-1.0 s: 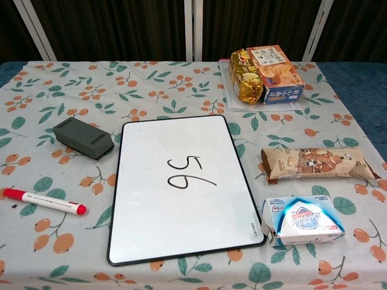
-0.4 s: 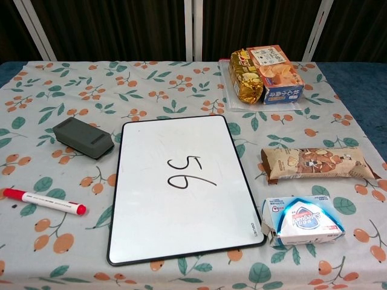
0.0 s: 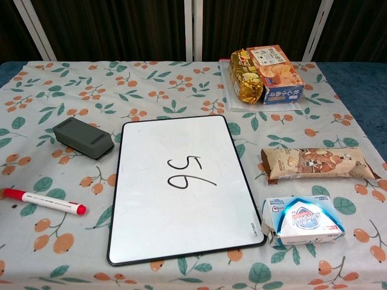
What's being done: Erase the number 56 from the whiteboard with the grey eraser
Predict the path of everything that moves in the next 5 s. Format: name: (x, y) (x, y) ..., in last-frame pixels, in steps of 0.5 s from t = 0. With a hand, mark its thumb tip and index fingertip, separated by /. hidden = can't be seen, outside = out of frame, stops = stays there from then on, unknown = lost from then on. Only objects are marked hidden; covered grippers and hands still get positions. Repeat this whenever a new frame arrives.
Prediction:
grey eraser: (83, 138) (83, 138) (83, 138) (83, 138) (84, 138) (84, 138) (82, 137) (89, 134) (115, 153) (154, 187) (166, 176)
five-fingered robot hand: outside (14, 142)/(68, 85) (53, 144)/(95, 109) (74, 146)/(105, 124) (79, 145)/(103, 129) (79, 147)/(101, 130) (78, 147)/(98, 129) (85, 144)/(105, 125) (110, 165)/(134, 144) (146, 200)/(173, 176) (160, 190)/(184, 167)

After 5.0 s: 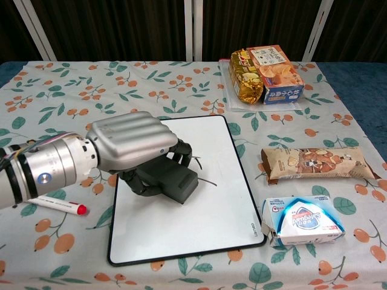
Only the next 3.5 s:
grey eraser: (166, 176) (177, 156) (174, 135) (200, 167) (207, 198) (145, 147) (54, 107) (38, 137)
five-fingered robot hand: (160, 190)/(184, 167) (173, 169)/(193, 146) (172, 146)/(188, 125) (195, 180)/(216, 157) (200, 212)/(224, 187) (140, 161)/(163, 136) (52, 120)/(69, 94) (38, 149)/(54, 125)

